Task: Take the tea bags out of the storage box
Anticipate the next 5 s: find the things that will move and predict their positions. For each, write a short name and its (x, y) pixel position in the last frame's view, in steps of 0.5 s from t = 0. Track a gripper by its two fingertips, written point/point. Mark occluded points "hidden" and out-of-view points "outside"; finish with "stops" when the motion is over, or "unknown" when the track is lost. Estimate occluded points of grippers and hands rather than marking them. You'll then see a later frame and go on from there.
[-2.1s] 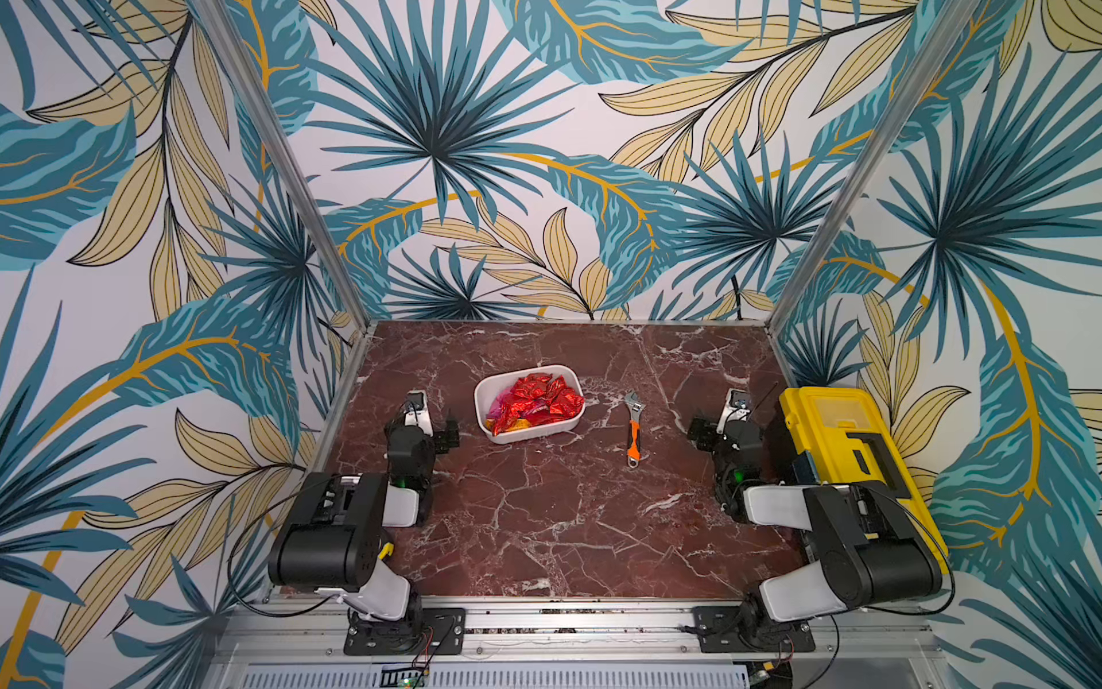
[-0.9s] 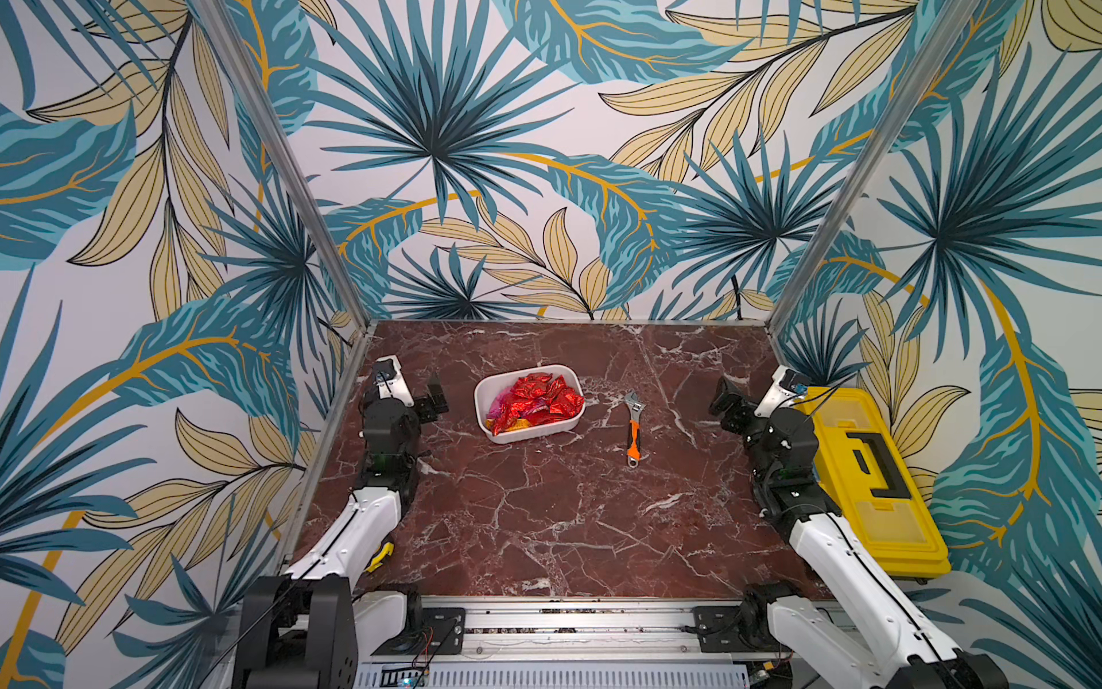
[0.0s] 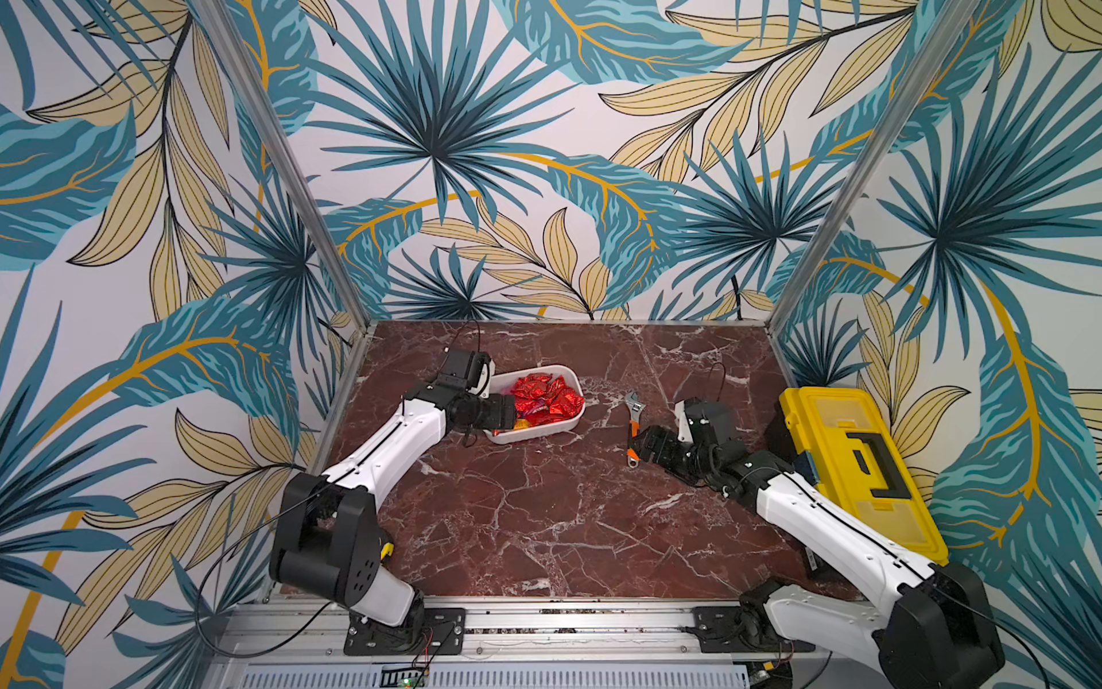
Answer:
red tea bag: (508, 412) (508, 412) (509, 411) (524, 412) (564, 436) (567, 438) (563, 469) (559, 500) (560, 507) stops
robot's left gripper: (479, 416)/(515, 415) (492, 422)/(509, 422) (499, 419)/(501, 419) (527, 413)/(529, 413) (567, 435)/(568, 435) (561, 436)/(581, 438) (515, 428)/(548, 421) (485, 447)/(514, 427) (492, 448)/(519, 429) stops
robot's right gripper: (631, 442)/(660, 457) (625, 442)/(653, 457) (628, 441)/(655, 455) (602, 435)/(626, 447) (574, 428)/(589, 436) (576, 426)/(579, 427) (580, 462)/(584, 463) (555, 502)/(567, 504) (569, 451)/(592, 449) (559, 413)/(583, 401) (557, 411)/(577, 401)

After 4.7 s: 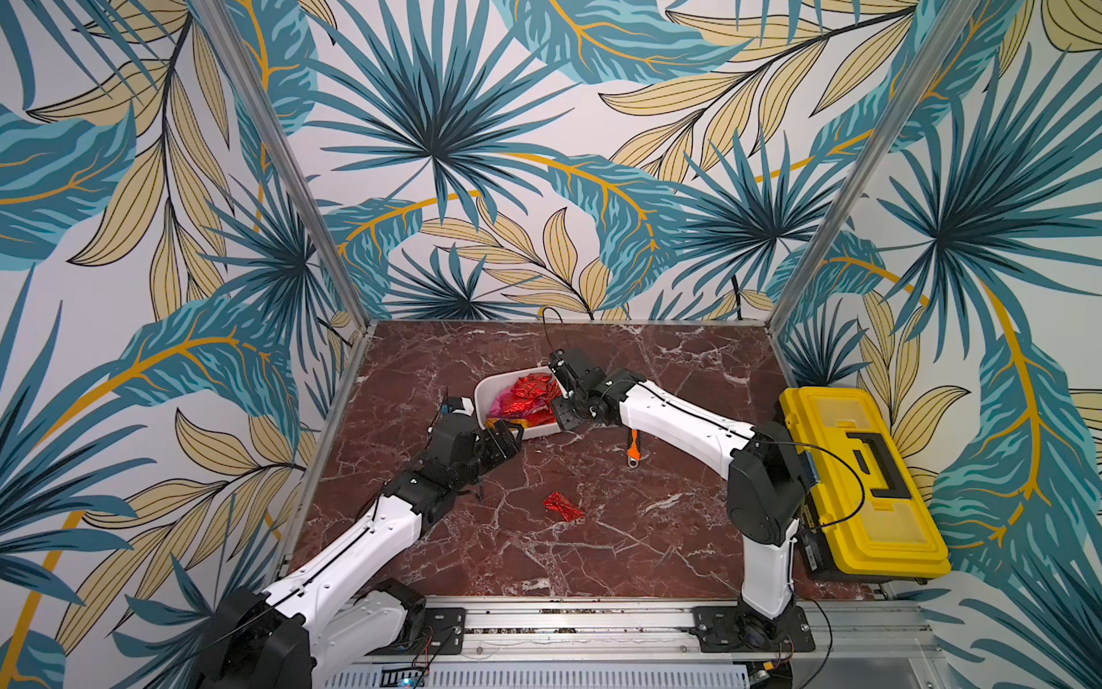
red tea bag: (548, 403) (548, 403) (548, 403) (556, 405) (556, 448) (550, 469) (544, 491) (537, 510) stops
robot's left gripper: (494, 446)/(520, 428) (494, 444)/(520, 426) (494, 444)/(519, 426) (504, 438)/(528, 417) (536, 437)/(552, 419) (544, 434)/(548, 428) (535, 448)/(536, 447) (535, 492)/(536, 491) (524, 493)/(545, 485) (494, 470)/(517, 459) (478, 465)/(497, 449)
robot's right gripper: (559, 413)/(581, 402) (560, 412)/(576, 403) (567, 411)/(570, 410) (578, 411)/(579, 410) (564, 456)/(565, 455) (552, 461)/(553, 459) (550, 477)/(565, 457) (570, 472)/(589, 462) (570, 462)/(592, 457) (546, 412)/(568, 410) (541, 389)/(559, 395)

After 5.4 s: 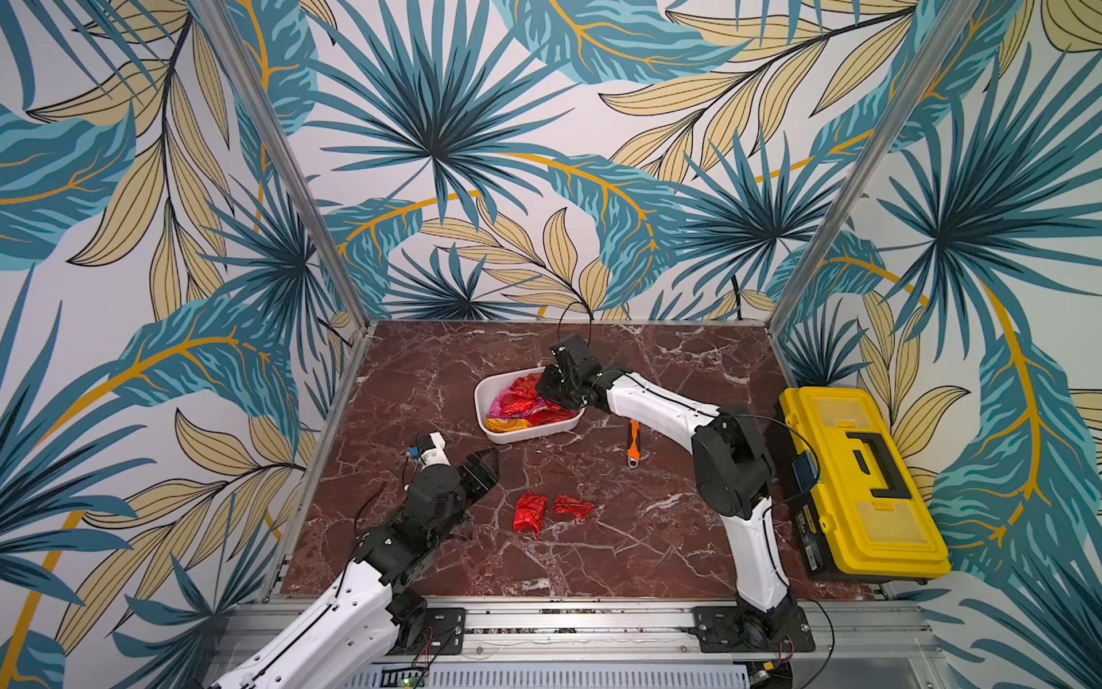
red tea bag: (530, 389) (525, 388) (527, 388) (518, 441) (508, 494) (503, 525) stops
robot's left gripper: (477, 468)/(496, 450) (478, 467)/(496, 450) (468, 468)/(485, 449) (444, 494)/(462, 470) (441, 503)/(459, 479) (449, 499)/(466, 477) (476, 457)/(497, 440) (490, 405)/(518, 393) (503, 408)/(519, 402) (512, 401)/(514, 400) (528, 408)/(530, 408)
robot's right gripper: (537, 386)/(549, 392) (540, 384)/(541, 385) (544, 382)/(545, 382) (522, 482)/(523, 481) (510, 509)/(511, 507) (507, 500)/(517, 486) (554, 437)/(571, 432) (576, 439)/(595, 439) (577, 443)/(596, 442) (575, 435)/(594, 435) (554, 415)/(576, 423)

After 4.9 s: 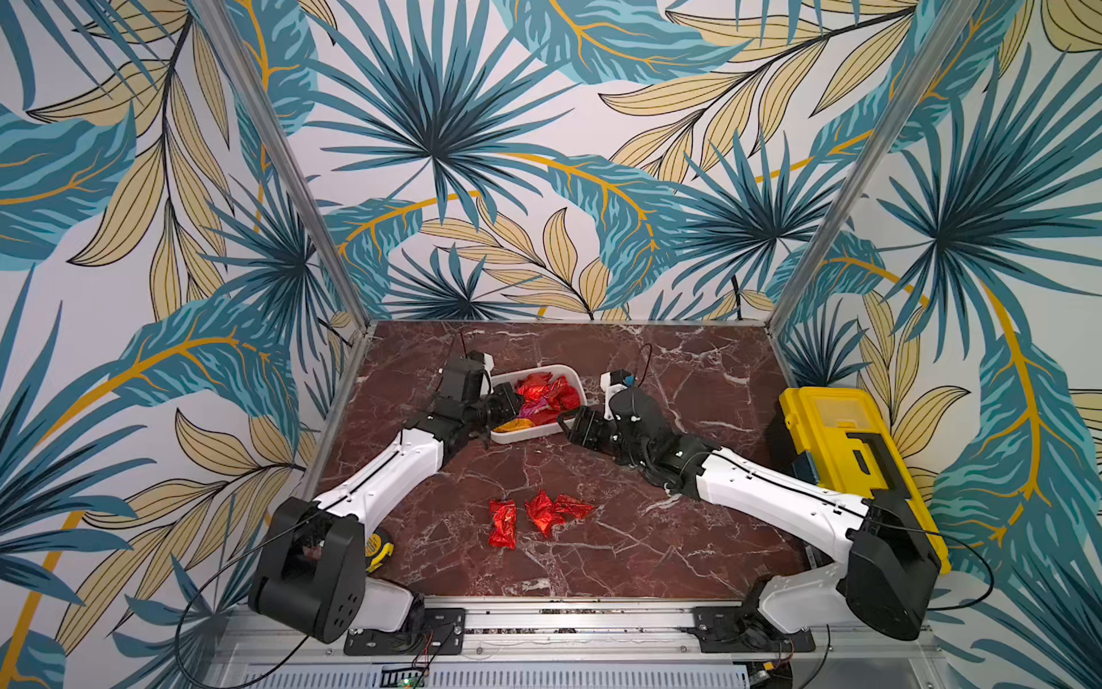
red tea bag: (532, 407) (544, 420) (544, 429) (542, 438) (529, 473) (525, 490) (530, 480) stops
robot's left gripper: (522, 400)/(523, 399) (539, 427)/(540, 426) (537, 437)/(541, 432) (486, 438)/(508, 419) (464, 458)/(487, 436) (470, 458)/(492, 436) (491, 440)/(516, 423) (527, 397)/(554, 390) (537, 405)/(556, 401) (548, 396)/(551, 395) (550, 388)/(551, 388)
robot's right gripper: (559, 418)/(582, 425) (548, 410)/(567, 420) (549, 413)/(552, 415) (547, 421)/(549, 421) (517, 464)/(519, 464) (516, 469)/(530, 464) (561, 421)/(580, 418) (595, 431)/(614, 433) (604, 430)/(623, 433) (604, 431)/(623, 434) (598, 424)/(622, 430)

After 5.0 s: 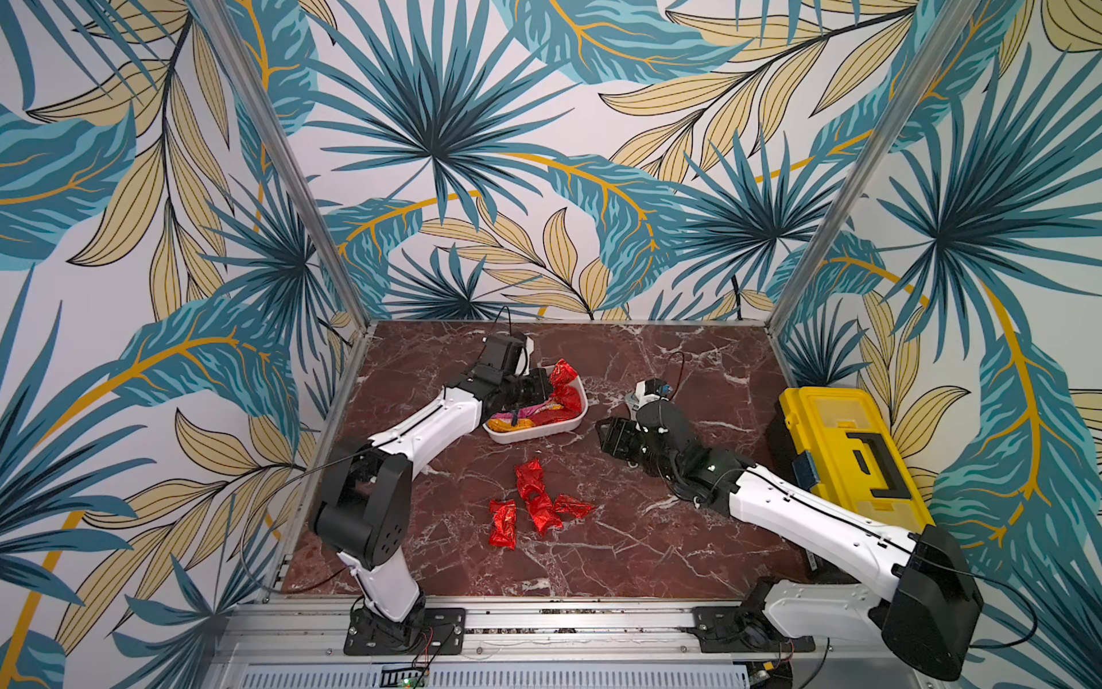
red tea bag: (561, 376) (577, 394) (573, 408) (570, 420) (566, 446) (555, 472) stops
robot's left gripper: (550, 388)/(551, 388) (565, 410)/(566, 409) (567, 428)/(568, 427) (553, 427)/(571, 422) (496, 436)/(518, 421) (484, 449)/(505, 430) (485, 451)/(505, 431) stops
robot's right gripper: (598, 424)/(622, 430) (581, 408)/(603, 417) (578, 405)/(591, 411) (580, 406)/(584, 407) (568, 441)/(573, 440) (555, 462)/(560, 461) (558, 455)/(574, 451) (553, 407)/(573, 407) (539, 385)/(561, 389) (539, 373)/(558, 381) (535, 374)/(548, 380)

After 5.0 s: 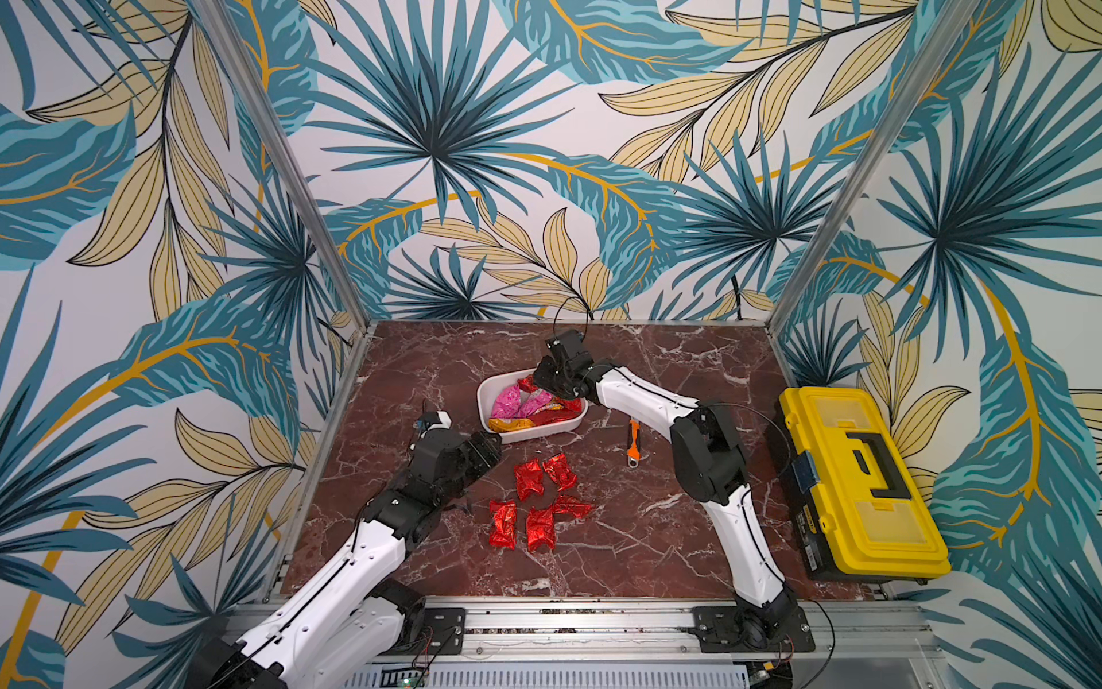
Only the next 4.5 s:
white storage box: (530, 403) (530, 403) (530, 403) (530, 403) (530, 403) (530, 403) (529, 402) (520, 400) (507, 409) (501, 426)
red tea bag: (534, 382) (525, 382) (544, 390) (595, 457) (608, 483) (616, 488) stops
robot's right gripper: (535, 374)/(548, 380) (537, 374)/(538, 375) (555, 382)/(557, 382) (608, 449)/(609, 449) (615, 472)/(620, 471) (592, 431)/(617, 434) (573, 410)/(589, 421) (565, 407)/(573, 412) (556, 406)/(560, 408) (539, 407)/(546, 408)

